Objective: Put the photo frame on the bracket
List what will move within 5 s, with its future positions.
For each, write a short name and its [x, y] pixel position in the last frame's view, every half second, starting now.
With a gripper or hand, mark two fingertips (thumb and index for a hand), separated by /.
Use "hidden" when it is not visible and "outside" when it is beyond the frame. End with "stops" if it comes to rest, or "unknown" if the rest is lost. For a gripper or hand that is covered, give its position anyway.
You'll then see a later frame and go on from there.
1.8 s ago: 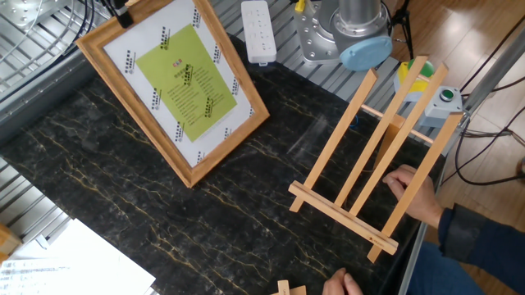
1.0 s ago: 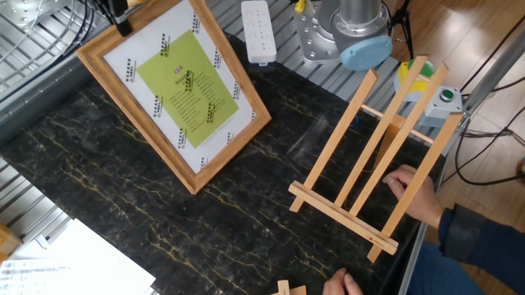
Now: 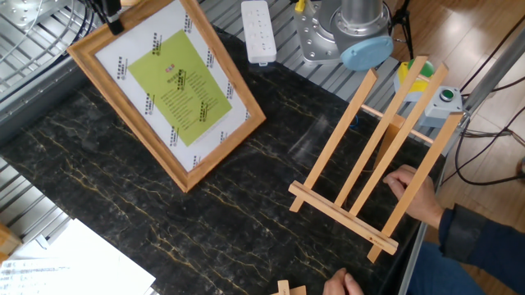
wooden photo frame: [174, 84] [171, 72] [167, 59] [164, 46] [162, 38] [160, 30] [157, 26] [154, 27] [153, 27] [154, 29] [156, 31]
gripper: [115, 29]/[115, 29] [114, 11]/[114, 11] outside outside outside outside outside outside outside outside outside

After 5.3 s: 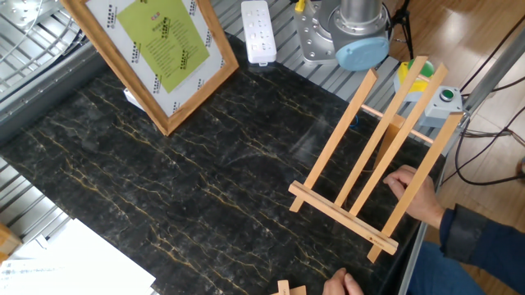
wooden photo frame: [155, 31] [157, 32] [155, 33] [158, 36] [160, 39] [158, 40] [156, 40] [152, 37] [148, 36] [145, 35] [142, 34]

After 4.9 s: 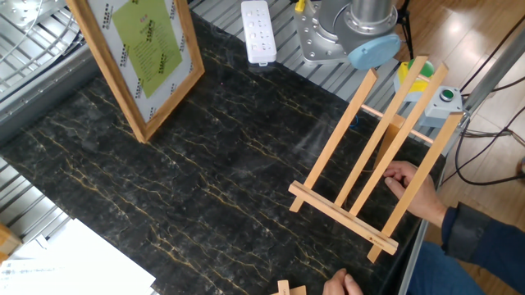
wooden photo frame: [142, 34] [142, 34] [142, 32] [152, 29] [173, 21] [181, 18] [176, 18] [168, 19] [168, 33] [171, 42] [184, 52]
wooden easel bracket: [378, 159] [378, 159] [378, 159] [378, 159] [378, 159] [378, 159] [378, 159] [378, 159] [378, 159] [378, 159] [363, 150]
hand on the right: [386, 179]/[383, 173] [386, 179]/[383, 173] [386, 179]/[383, 173] [386, 179]/[383, 173] [386, 179]/[383, 173] [386, 179]/[383, 173] [386, 179]/[383, 173] [386, 179]/[383, 173] [388, 188]/[381, 180] [391, 210]/[375, 197] [362, 212]/[348, 202]

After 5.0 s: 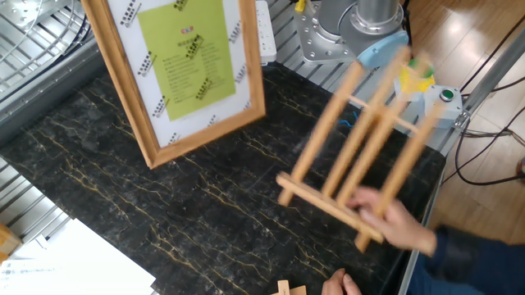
wooden photo frame: [184, 52] [191, 60] [200, 64] [201, 66] [207, 68] [206, 67] [206, 66] [205, 65] stops
wooden easel bracket: [363, 150] [345, 104] stops
hand on the right: [362, 212]/[348, 202] [342, 169]/[334, 164] [367, 196]/[358, 191] stops

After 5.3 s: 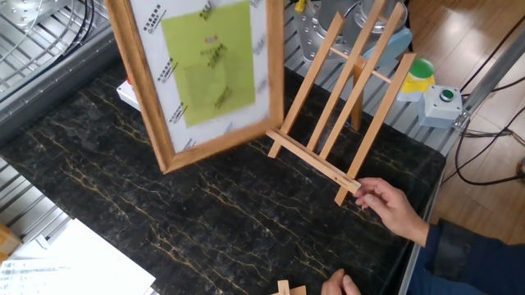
wooden photo frame: [205, 60] [191, 43] [180, 29] [167, 18] [156, 11] [144, 4] [132, 0] [124, 0] [121, 0] [115, 0] [113, 0]
wooden easel bracket: [345, 104] [345, 104] [345, 104] [345, 104] [338, 129] [331, 154] [333, 161] [325, 173] [320, 178] [321, 179] [314, 171]
hand on the right: [366, 197]/[355, 193] [366, 197]/[355, 193] [366, 197]/[355, 193] [366, 197]/[355, 193] [347, 218]/[330, 206] [327, 239]/[304, 220] [362, 195]/[347, 200] [352, 219]/[339, 220] [350, 225]/[337, 217] [345, 191]/[336, 179] [342, 170]/[338, 158]
hand on the left: [345, 275]/[342, 270] [345, 275]/[342, 270] [345, 275]/[342, 270] [345, 275]/[342, 270] [344, 275]/[341, 269] [343, 275]/[340, 269] [344, 275]/[340, 269] [343, 275]/[340, 269] [343, 275]/[339, 269] [341, 274]/[331, 264] [340, 273]/[328, 261]

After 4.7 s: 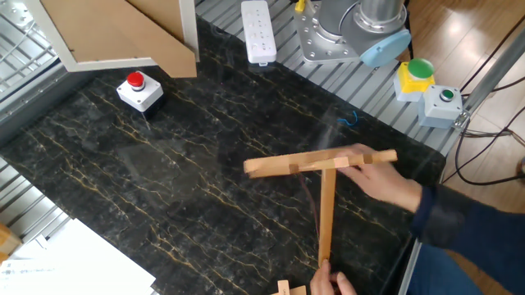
wooden photo frame: [112, 0] [115, 0] [121, 0] [132, 0] [150, 0] [166, 1] [173, 3] [185, 3] [207, 11] [225, 22] [231, 28]
wooden easel bracket: [322, 179] [288, 168] [260, 166] stops
hand on the right: [341, 169]/[336, 157] [326, 177]/[322, 165] [309, 183]/[307, 169] [317, 185]/[316, 172] [353, 206]/[344, 199] [363, 220]/[354, 217] stops
hand on the left: [340, 274]/[326, 261] [340, 274]/[332, 263] [340, 275]/[336, 265] stops

